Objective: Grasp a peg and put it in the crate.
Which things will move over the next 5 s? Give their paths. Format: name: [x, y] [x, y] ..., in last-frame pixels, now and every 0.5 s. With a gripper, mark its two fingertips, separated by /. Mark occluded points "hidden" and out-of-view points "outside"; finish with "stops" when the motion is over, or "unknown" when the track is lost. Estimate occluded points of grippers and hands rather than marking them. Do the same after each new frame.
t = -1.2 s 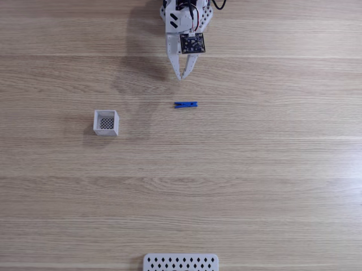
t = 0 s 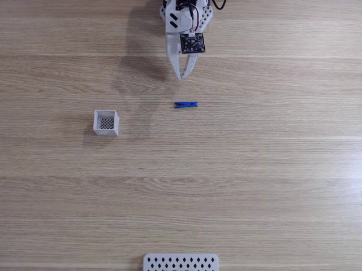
blue clothes peg: [186, 104] [186, 104] [186, 104] [186, 104] [186, 104] [180, 105] [150, 108] [120, 112] [104, 119] [98, 120] [105, 123]
gripper: [181, 78]/[181, 78] [181, 75]/[181, 75] [192, 83]/[192, 83] [189, 100]/[189, 104] [189, 93]/[185, 113] [194, 95]/[193, 106] [193, 94]/[194, 96] [128, 107]/[131, 108] [108, 118]/[110, 120] [100, 117]/[102, 118] [99, 117]/[111, 125]

